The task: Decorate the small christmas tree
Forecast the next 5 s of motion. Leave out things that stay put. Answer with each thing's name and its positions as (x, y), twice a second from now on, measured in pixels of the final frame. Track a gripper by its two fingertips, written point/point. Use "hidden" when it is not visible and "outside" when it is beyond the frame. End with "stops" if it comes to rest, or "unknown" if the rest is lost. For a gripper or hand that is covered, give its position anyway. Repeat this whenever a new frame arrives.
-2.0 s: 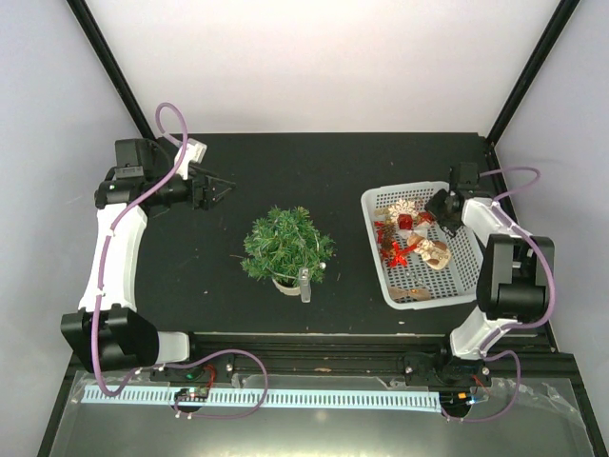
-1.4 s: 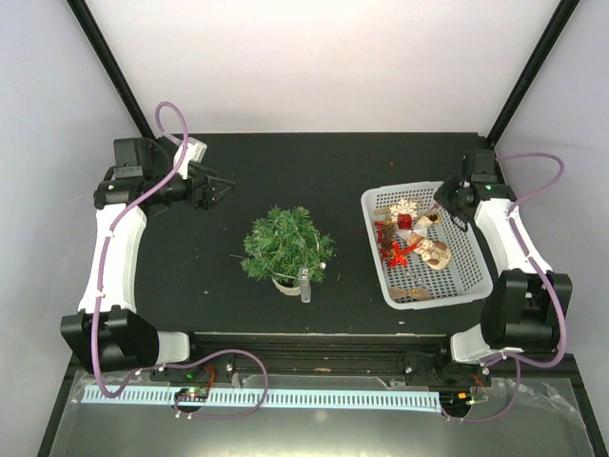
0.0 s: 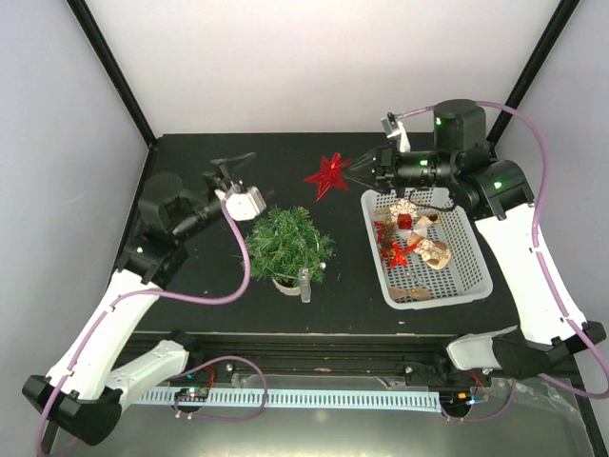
red star tree topper: (328, 175) (301, 193) (300, 195) (300, 198) (298, 188) (279, 134) (282, 146) (279, 166) (277, 194) stops
left gripper: (255, 154)/(273, 192) (259, 170)/(275, 192) (275, 197)/(284, 214) (285, 205)/(288, 210) (283, 192)/(285, 197) (265, 138)/(267, 143) (272, 146)/(272, 150) (267, 164)/(266, 168) (265, 192)/(263, 196) stops
right gripper: (343, 169)/(343, 174) (313, 186)/(314, 191) (311, 189)/(312, 193) (310, 192)/(311, 196) (314, 188)/(316, 195) (332, 169)/(337, 181) (340, 169)/(346, 182) (347, 181)/(354, 194) (349, 190)/(358, 202) stops

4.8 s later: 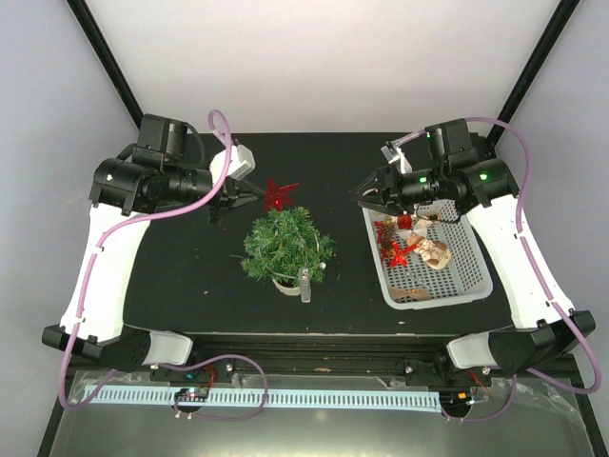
red star tree topper: (278, 194) (280, 199) (280, 198) (281, 202) (283, 206) (285, 209) (280, 209) stops
left gripper: (266, 193)/(265, 197) (268, 198)/(266, 201) (269, 197)/(267, 200) (270, 201)/(268, 204) (272, 204)/(270, 207) (274, 209)/(272, 212) (269, 214)/(267, 219) (265, 215)/(266, 221) (264, 213)/(263, 218) (264, 209)/(263, 213) (265, 208)/(264, 212)
right gripper: (350, 192)/(359, 204) (348, 191)/(357, 203) (348, 191)/(356, 203) (347, 191)/(356, 203) (347, 192)/(356, 203) (346, 194)/(355, 206) (346, 194)/(355, 205) (343, 191)/(350, 201) (318, 173)/(321, 180) (308, 187)/(312, 194) (301, 195)/(305, 200)

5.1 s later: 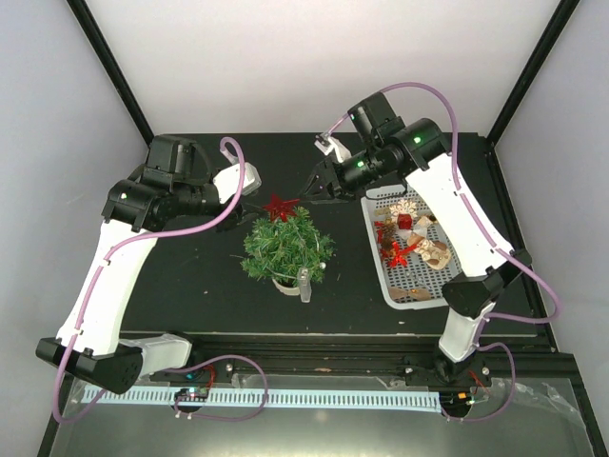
left gripper: (265, 208)/(264, 212) (265, 208)/(264, 212) (265, 207)/(264, 211) (265, 206)/(265, 210) (265, 207)/(264, 212) (258, 202)/(257, 208) (248, 194)/(246, 200) (238, 187)/(236, 192) (240, 199)/(238, 204) (241, 211)/(239, 215) (243, 222)/(241, 226)
right gripper: (300, 196)/(304, 201) (299, 198)/(310, 205) (300, 204)/(313, 210) (301, 201)/(315, 207) (304, 191)/(314, 198) (327, 195)/(334, 202) (360, 208)/(367, 215) (393, 221)/(400, 228) (398, 220)/(405, 228) (403, 220)/(411, 228) (406, 218)/(416, 228)

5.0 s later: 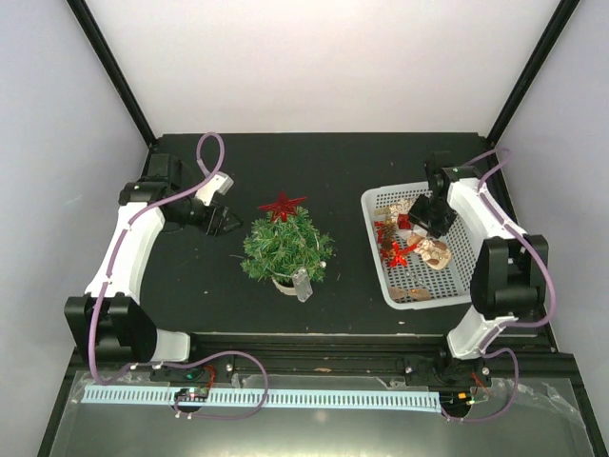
red gift box ornament: (404, 222) (404, 222) (404, 222) (404, 222) (404, 222) (404, 222) (404, 221) (407, 216) (396, 205) (350, 209) (322, 228)
left gripper: (243, 222)/(241, 226) (243, 222)/(241, 226) (243, 222)/(241, 226) (244, 223)/(242, 226) (245, 225)/(243, 228) (244, 228)/(242, 231) (244, 229)/(242, 232) (244, 229)/(242, 232) (244, 231)/(242, 234) (245, 235)/(243, 238) (245, 237)/(244, 239)
right gripper: (406, 218)/(416, 228) (397, 216)/(412, 225) (395, 219)/(411, 225) (401, 217)/(415, 223) (404, 213)/(417, 219) (400, 217)/(414, 223) (398, 220)/(412, 224) (401, 215)/(413, 220) (392, 203)/(400, 212) (352, 203)/(352, 217) (324, 222)/(326, 236)

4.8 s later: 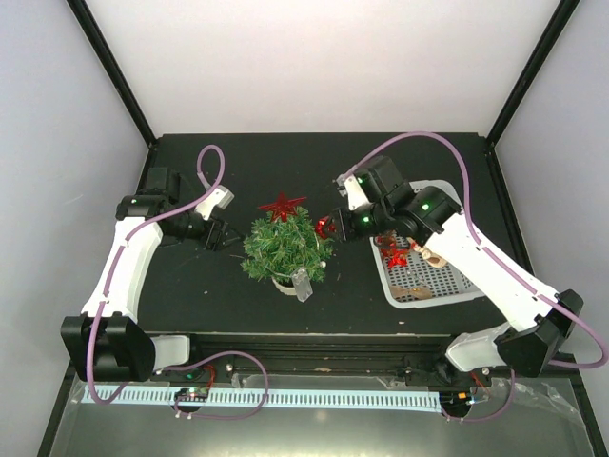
red gift box ornament: (324, 227) (316, 231) (310, 240) stops
right gripper: (327, 220)/(329, 234) (318, 225)/(321, 239) (312, 232)/(315, 247) (309, 233)/(313, 249) (309, 230)/(313, 246) (312, 230)/(315, 244) (312, 231)/(314, 245) (325, 229)/(329, 243) (377, 234)/(380, 246) (400, 236)/(404, 248) (421, 238)/(427, 250)

